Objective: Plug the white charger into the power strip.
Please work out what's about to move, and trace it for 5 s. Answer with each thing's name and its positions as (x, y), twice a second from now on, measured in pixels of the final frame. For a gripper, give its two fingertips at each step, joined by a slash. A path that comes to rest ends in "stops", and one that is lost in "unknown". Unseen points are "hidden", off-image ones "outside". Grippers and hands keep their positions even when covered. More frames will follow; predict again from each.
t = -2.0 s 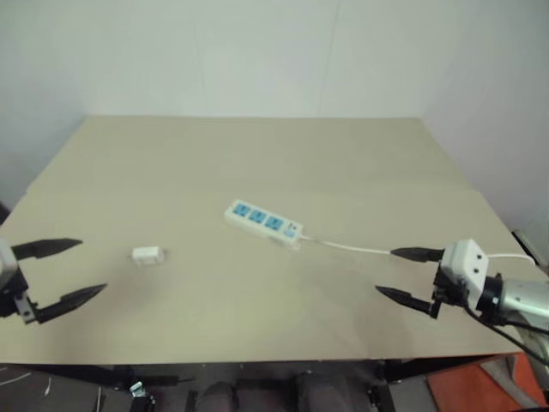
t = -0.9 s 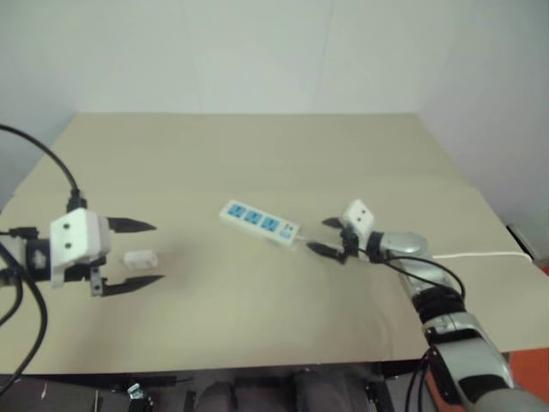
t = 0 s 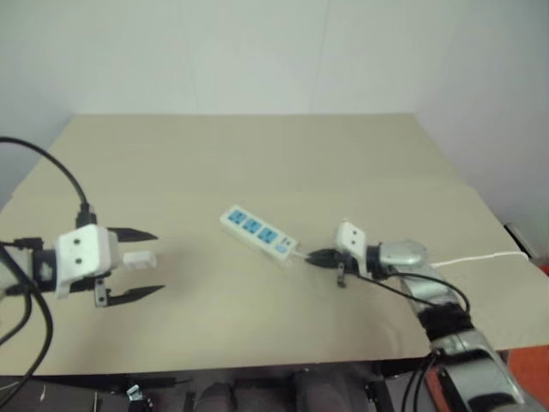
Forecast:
white power strip with blue sockets: (258, 233) (256, 248) (256, 248) (256, 248) (256, 248) (250, 251) (241, 276) (237, 278) (235, 275) (234, 272) (234, 270)
left gripper: (159, 238)/(166, 286) (170, 241)/(173, 288) (170, 245)/(172, 293) (169, 252)/(170, 299) (169, 249)/(171, 296) (172, 246)/(174, 293) (162, 216)/(156, 258) (148, 216)/(138, 249) (154, 224)/(146, 257) (149, 237)/(142, 270) (145, 251)/(141, 281)
right gripper: (306, 255)/(305, 259) (308, 261)/(299, 285) (302, 239)/(284, 266) (293, 248)/(274, 276) (287, 251)/(267, 276) (283, 251)/(265, 276) (277, 263)/(269, 296) (274, 264)/(266, 297) (271, 262)/(263, 295) (270, 261)/(261, 293) (269, 260)/(260, 292)

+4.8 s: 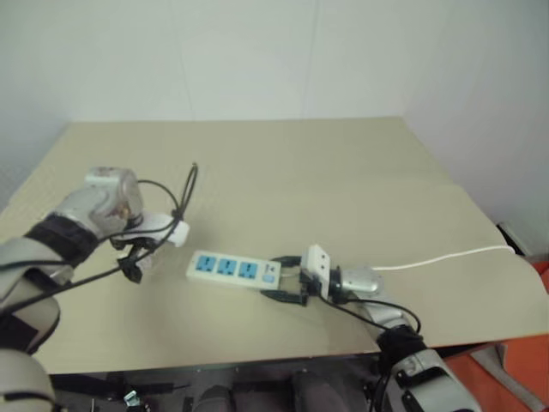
white charger: (136, 260) (136, 261) (139, 257) (149, 244) (182, 227) (230, 228) (242, 253) (242, 262) (244, 264) (245, 268) (243, 272)
left gripper: (146, 249)/(140, 283) (145, 254)/(143, 278) (146, 251)/(145, 270) (156, 237)/(154, 255) (187, 218)/(187, 233) (234, 213)/(237, 227) (245, 238)/(247, 254) (244, 248)/(246, 262) (247, 250)/(248, 264) (248, 254)/(249, 269) (246, 259)/(247, 274)

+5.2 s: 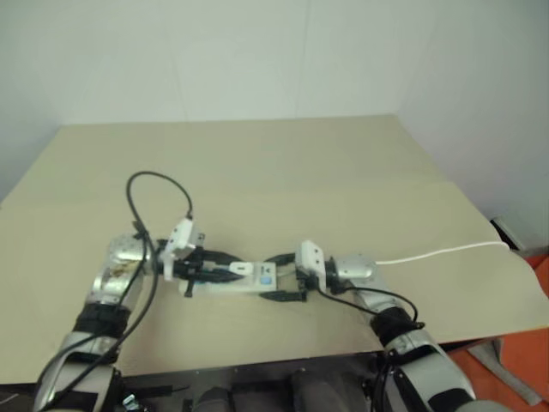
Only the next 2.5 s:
white charger: (241, 274) (240, 276) (240, 276) (249, 273) stops
white power strip with blue sockets: (228, 278) (227, 279) (227, 279) (234, 276) (238, 277) (239, 277)
left gripper: (244, 262)/(244, 277) (244, 264)/(244, 279) (238, 264)/(232, 302) (195, 247)/(195, 289) (178, 244)/(180, 287) (177, 240)/(171, 283)
right gripper: (262, 261)/(258, 294) (262, 262)/(257, 295) (262, 262)/(256, 295) (280, 261)/(279, 297) (335, 242)/(334, 282) (349, 231)/(344, 270)

